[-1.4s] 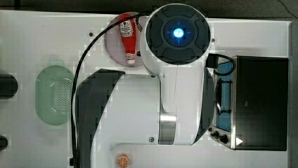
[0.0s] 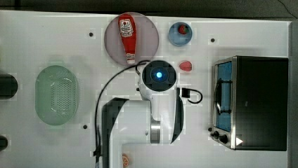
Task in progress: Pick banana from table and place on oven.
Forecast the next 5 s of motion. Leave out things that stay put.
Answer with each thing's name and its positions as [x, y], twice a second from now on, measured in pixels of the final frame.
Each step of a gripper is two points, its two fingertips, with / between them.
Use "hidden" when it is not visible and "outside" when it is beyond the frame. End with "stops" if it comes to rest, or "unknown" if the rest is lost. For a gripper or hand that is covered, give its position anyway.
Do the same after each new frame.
peeled yellow banana: hidden hidden hidden hidden hidden hidden [180, 80] [233, 95] hidden hidden hidden
gripper: [162, 110]/[147, 92] [160, 106]/[147, 89] [155, 106]/[144, 90] [147, 110]/[139, 99] [147, 99]/[144, 94] [152, 95]/[147, 88] [177, 82]/[172, 71] [232, 98]/[228, 89] [272, 116]/[266, 108] [272, 123]/[258, 109] [292, 116]/[269, 97]

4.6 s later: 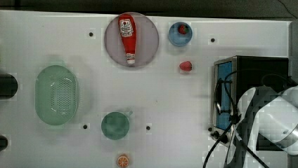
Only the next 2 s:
gripper: [273, 122]/[257, 107] [293, 117]/[268, 98] [247, 101]/[222, 78] [159, 91]/[137, 66] [167, 107]/[149, 80]

